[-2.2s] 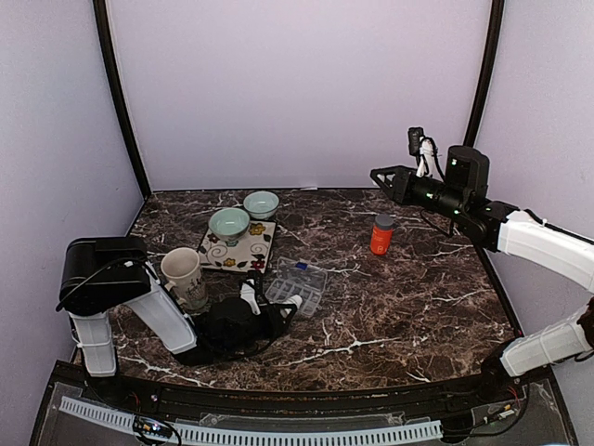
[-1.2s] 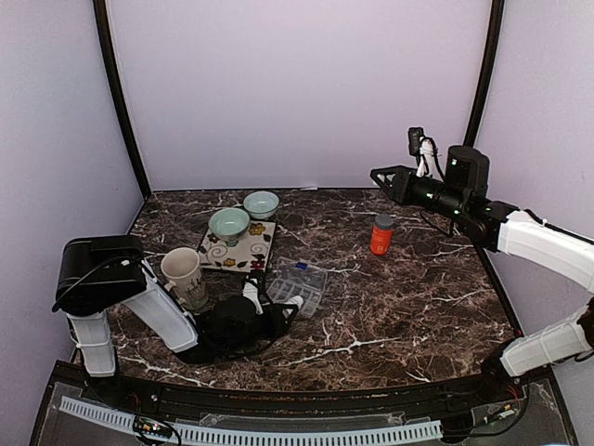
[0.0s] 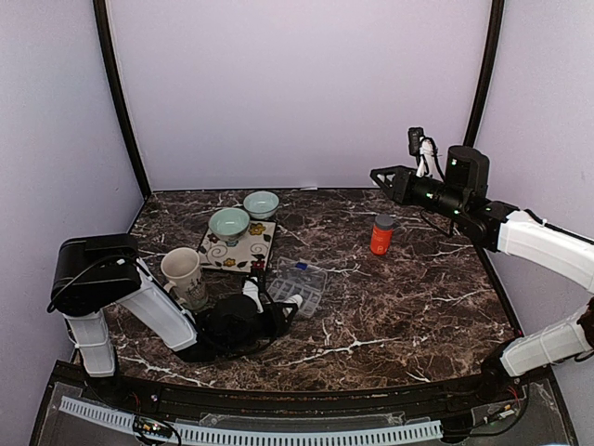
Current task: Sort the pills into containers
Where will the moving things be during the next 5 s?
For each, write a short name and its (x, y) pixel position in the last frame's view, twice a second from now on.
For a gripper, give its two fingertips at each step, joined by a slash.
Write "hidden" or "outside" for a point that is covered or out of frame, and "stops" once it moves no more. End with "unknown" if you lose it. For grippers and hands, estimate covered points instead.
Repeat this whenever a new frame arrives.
white pill bottle: (290, 305) (288, 303) (289, 302) (291, 297) (293, 272) (291, 241) (292, 210) (302, 200) (305, 198) stops
white bottle cap: (377, 178) (377, 178) (376, 178) (376, 179) (374, 174) (369, 167) (355, 165) (340, 178) (332, 186) (327, 189) (326, 189)
robot's left gripper: (287, 307)/(296, 306) (286, 306)/(296, 305) (287, 303)/(295, 302) (289, 298)/(298, 298) (291, 280)/(298, 280) (292, 239)/(297, 239) (289, 200)/(288, 199) (305, 202)/(300, 199) (308, 202)/(301, 199) (310, 198)/(304, 195) (313, 198)/(306, 194)
robot's right gripper: (374, 173)/(380, 174) (374, 173)/(380, 174) (374, 173)/(380, 174) (373, 174)/(379, 175) (371, 174)/(377, 175) (362, 158)/(366, 159) (351, 156)/(355, 156) (333, 173)/(337, 173) (324, 181)/(328, 180) (320, 185)/(324, 184) (319, 184)/(324, 184)

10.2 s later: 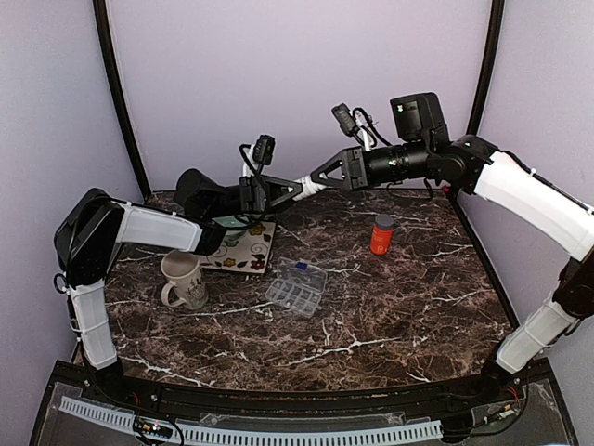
white pill bottle: (303, 188) (303, 186) (301, 179) (304, 169) (305, 179) (306, 189) (308, 190) (306, 192) (300, 191) (295, 191) (293, 190)
white bottle cap: (319, 181) (319, 179) (317, 176) (319, 162) (317, 171) (317, 182) (317, 185) (316, 187) (311, 186) (306, 184) (304, 184)
robot's left gripper: (311, 190)/(305, 188) (312, 187)/(306, 186) (313, 180)/(308, 181) (310, 163)/(312, 169) (310, 180)/(318, 190) (307, 185)/(317, 197) (311, 183)/(323, 195) (304, 180)/(315, 190) (291, 177)/(299, 186) (296, 194)/(296, 197) (301, 204)/(298, 204)
robot's right gripper: (311, 178)/(315, 178) (309, 177)/(314, 177) (308, 174)/(313, 176) (308, 156)/(313, 161) (308, 169)/(313, 173) (308, 177)/(313, 182) (296, 179)/(307, 189) (296, 187)/(309, 195) (316, 182)/(329, 185) (320, 181)/(333, 177) (313, 180)/(322, 177)

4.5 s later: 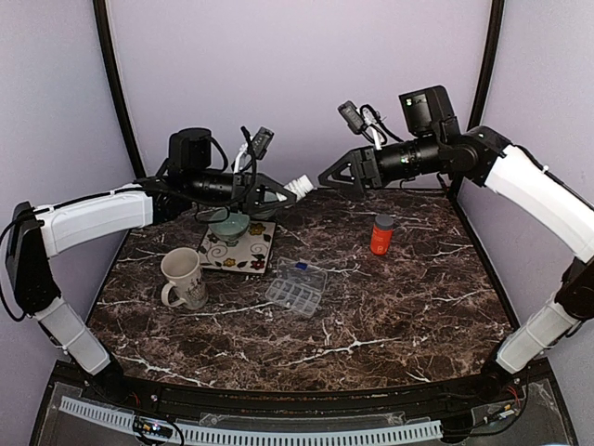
white pill bottle: (294, 190) (293, 190) (293, 190) (294, 192) (295, 194) (294, 193) (294, 193) (295, 193) (299, 190) (306, 184) hidden
robot's left gripper: (297, 197)/(296, 199) (300, 203)/(297, 202) (297, 196)/(294, 195) (300, 198)/(295, 196) (300, 200)/(296, 199) (300, 200)/(295, 198) (300, 200)/(295, 198) (300, 199)/(295, 198) (303, 189)/(301, 192) (307, 179)/(315, 190) (304, 174)/(315, 187)
robot's right gripper: (320, 179)/(332, 175) (312, 182)/(321, 178) (309, 186)/(317, 183) (301, 188)/(309, 187) (300, 189)/(304, 188) (298, 187)/(303, 187) (299, 186)/(303, 186) (301, 186)/(304, 186) (301, 177)/(305, 179) (308, 171)/(312, 174) (308, 170)/(312, 173)

